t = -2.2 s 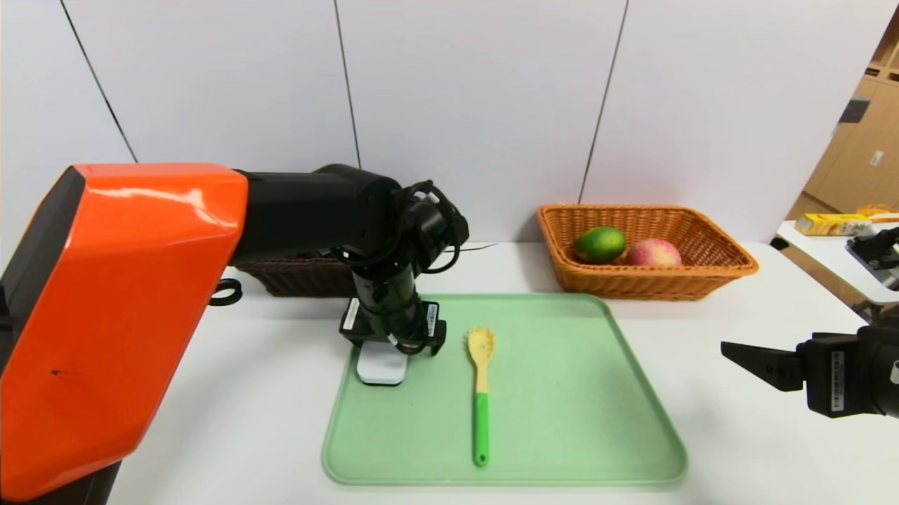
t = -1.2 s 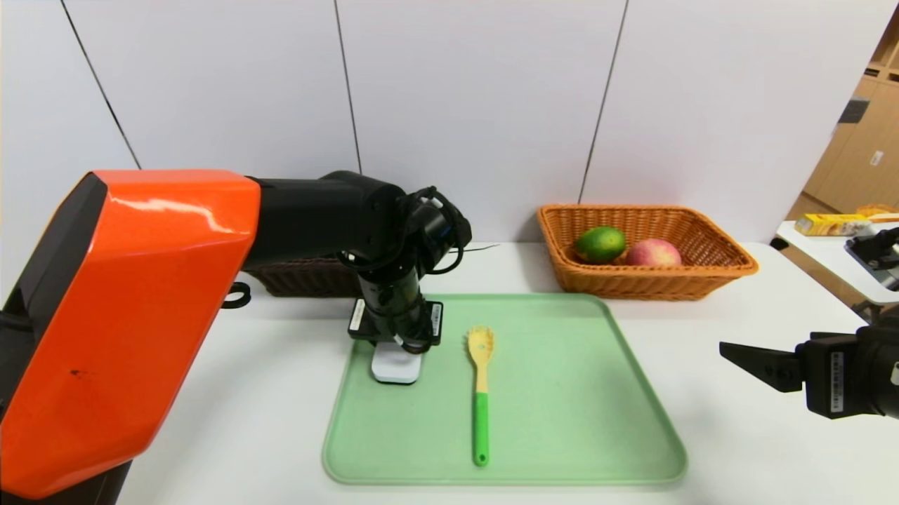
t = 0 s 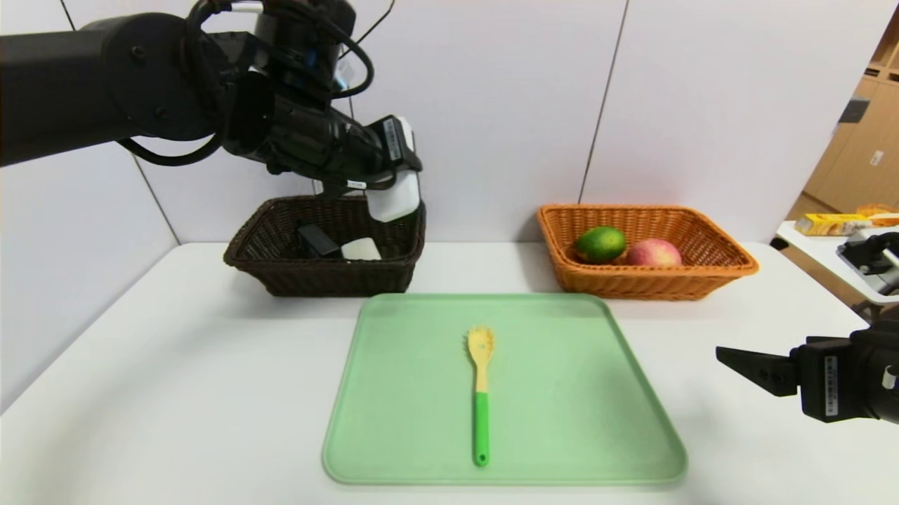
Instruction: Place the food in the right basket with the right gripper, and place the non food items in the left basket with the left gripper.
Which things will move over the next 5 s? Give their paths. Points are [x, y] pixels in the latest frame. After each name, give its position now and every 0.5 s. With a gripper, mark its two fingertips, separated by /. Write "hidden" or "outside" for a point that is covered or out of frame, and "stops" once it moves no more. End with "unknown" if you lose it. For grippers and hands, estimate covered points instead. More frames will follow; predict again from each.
white rectangular box: [392, 170] [361, 200] [363, 229] [370, 242] hidden hidden hidden [371, 244] stops
wooden spoon with green handle: [480, 394] [480, 394] [480, 394] [480, 394] [480, 394] [480, 394] [480, 394] [480, 394] [480, 394] [483, 395] [490, 363]
robot's left gripper: [377, 182]/[414, 167] [340, 209]/[372, 196] [350, 224]/[380, 213] [344, 224]/[386, 208] [380, 245]/[444, 231] [424, 328]/[505, 329] [446, 371]/[526, 380] [442, 377]/[517, 384] [444, 382]/[518, 390] [466, 395]/[509, 400] [484, 400]/[490, 400]
robot's right gripper: [727, 356]/[811, 343] [725, 356]/[809, 343] [724, 355]/[808, 343] [720, 356]/[803, 343] [713, 358]/[795, 345] [711, 370]/[792, 355] [713, 386]/[795, 369] stops

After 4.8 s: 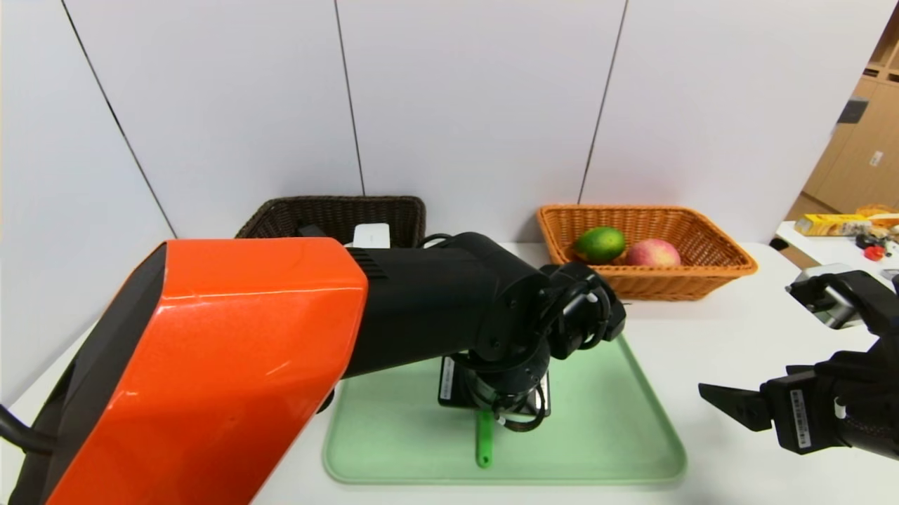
wooden spoon with green handle: [486, 396] [496, 313] [456, 246] [342, 201] [329, 219] [340, 244] [348, 254] stops
robot's left gripper: [482, 399]/[491, 400] [504, 378]/[510, 378] [427, 199]/[432, 196] [319, 187]/[323, 185] [322, 219]/[328, 216] [303, 206]/[337, 190] [221, 180]/[285, 163] outside/[82, 287] outside outside outside
robot's right gripper: [710, 391]/[790, 372] [710, 393]/[790, 373] [710, 394]/[790, 374] [710, 388]/[790, 369] [711, 387]/[792, 368] [714, 387]/[796, 368] [735, 362]/[822, 342] [826, 313]/outside outside outside outside

